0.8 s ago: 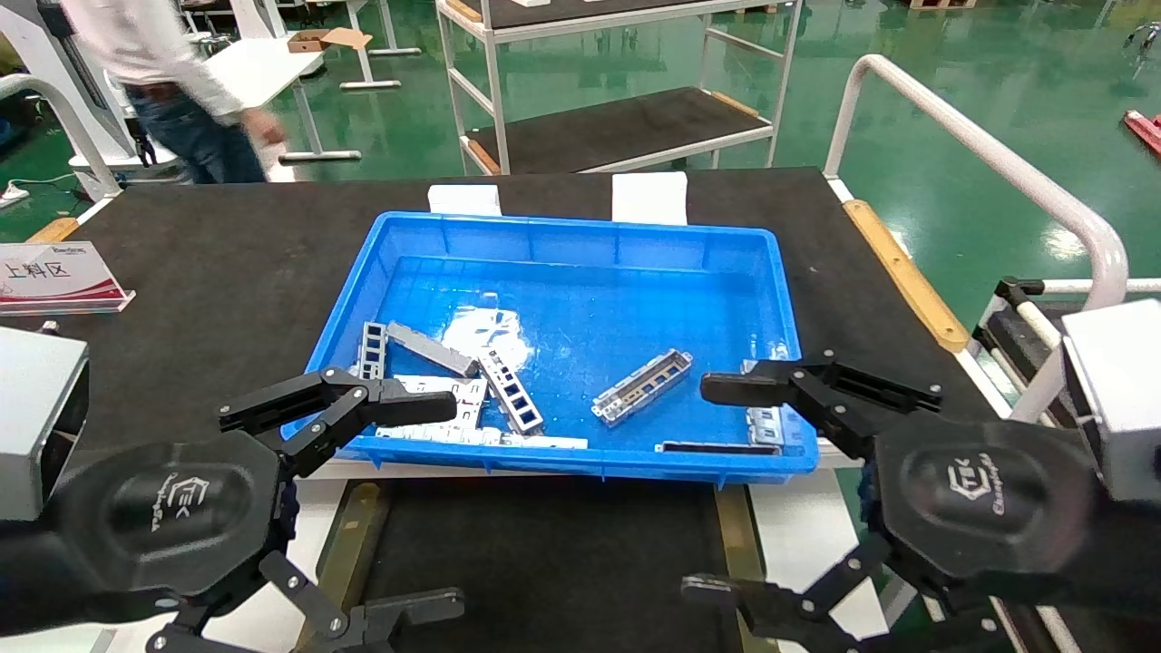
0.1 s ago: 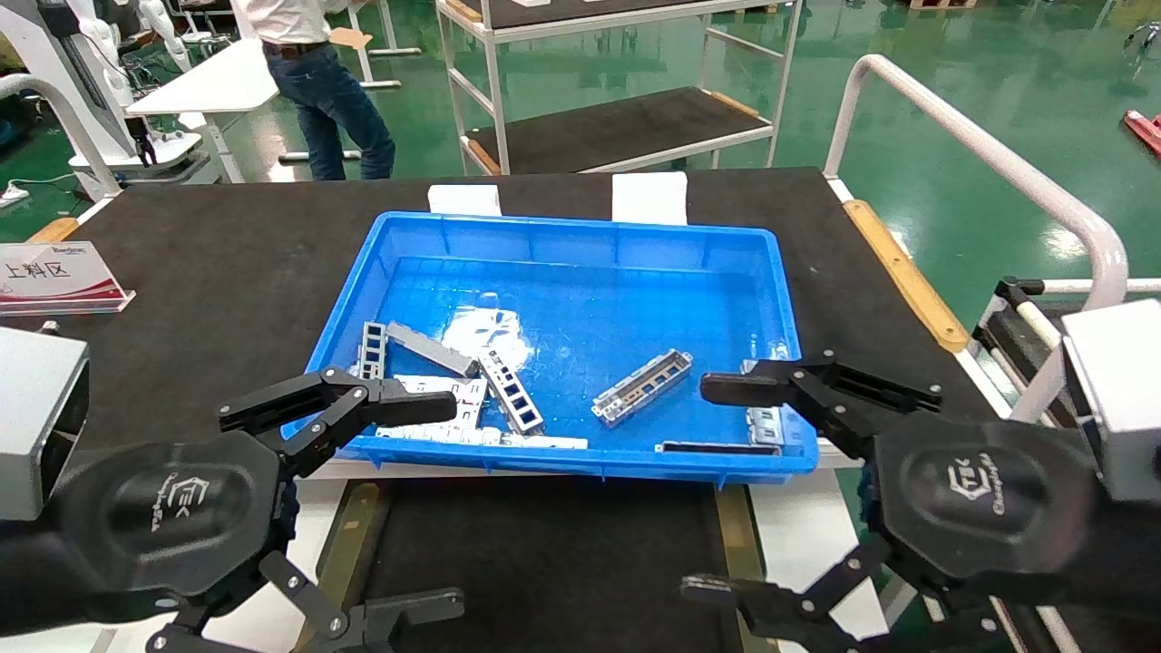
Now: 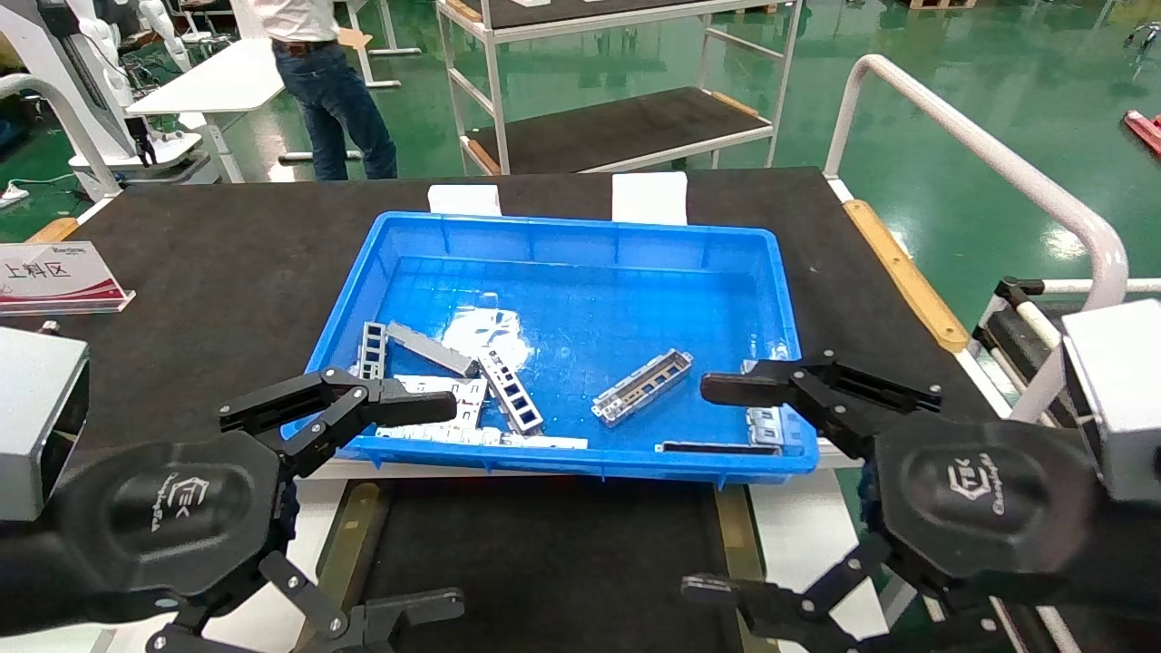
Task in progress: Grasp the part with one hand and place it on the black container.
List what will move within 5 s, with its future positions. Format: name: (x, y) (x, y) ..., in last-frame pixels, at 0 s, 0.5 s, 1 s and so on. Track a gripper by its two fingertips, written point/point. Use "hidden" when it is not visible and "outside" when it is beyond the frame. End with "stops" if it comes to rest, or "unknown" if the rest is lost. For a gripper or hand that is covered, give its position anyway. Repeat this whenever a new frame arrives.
gray slotted metal part: (642, 386) (642, 386) (642, 386) (642, 386) (642, 386) (642, 386) (642, 386) (639, 383) (637, 380) (654, 351) (675, 316)
white wheeled shelf cart: (617, 76) (618, 76) (622, 74) (633, 69) (645, 63) (659, 59) (677, 54) (696, 50) (715, 46) (751, 47) (792, 49)
robot's left gripper: (432, 591)/(432, 428) (444, 573)/(439, 417) (513, 459)/(487, 349) (591, 345)/(549, 275) (652, 333)/(607, 277) (654, 366)/(610, 315) (648, 393)/(604, 345) (640, 396)/(596, 351) (639, 390)/(603, 354) (631, 387)/(612, 369) (627, 359)/(615, 349)
robot's right gripper: (699, 584)/(700, 382) (699, 584)/(700, 382) (699, 584)/(700, 382) (699, 584)/(700, 382) (699, 584)/(700, 382) (699, 584)/(700, 382) (699, 584)/(700, 382) (696, 580)/(697, 384) (680, 553)/(684, 400) (663, 503)/(665, 436) (659, 476)/(660, 460)

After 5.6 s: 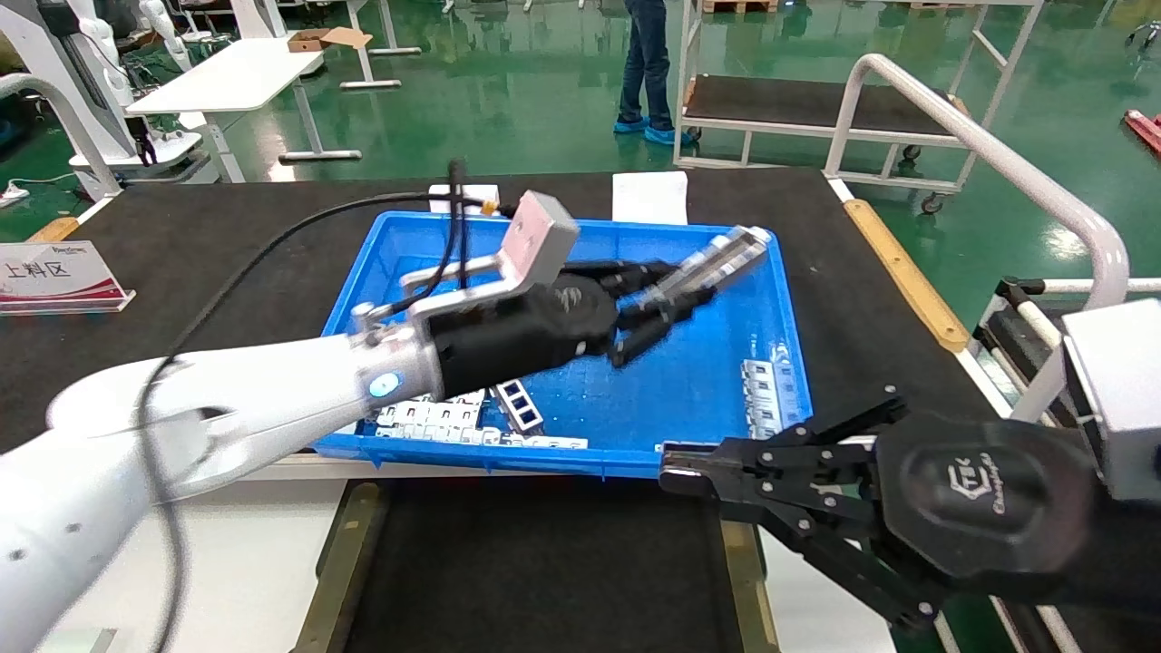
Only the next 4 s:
gray slotted metal part: (700, 274) (642, 486) (590, 651) (570, 640) (562, 583) (556, 564) (561, 572) stops
white wheeled shelf cart: (842, 51) (858, 53) (867, 54) stops
robot's left gripper: (684, 311)/(672, 298) (654, 475)/(646, 454) outside outside (564, 585)/(551, 584) (558, 572)/(544, 574) (564, 581)/(550, 582) (573, 579)/(548, 581) (580, 567)/(532, 561)
robot's right gripper: (659, 473)/(660, 463) (659, 473)/(660, 463) (659, 473)/(660, 463) (659, 473)/(660, 463) (659, 473)/(660, 463) (659, 473)/(660, 463) (659, 474)/(660, 463) (661, 494)/(663, 444) (674, 539)/(677, 409)

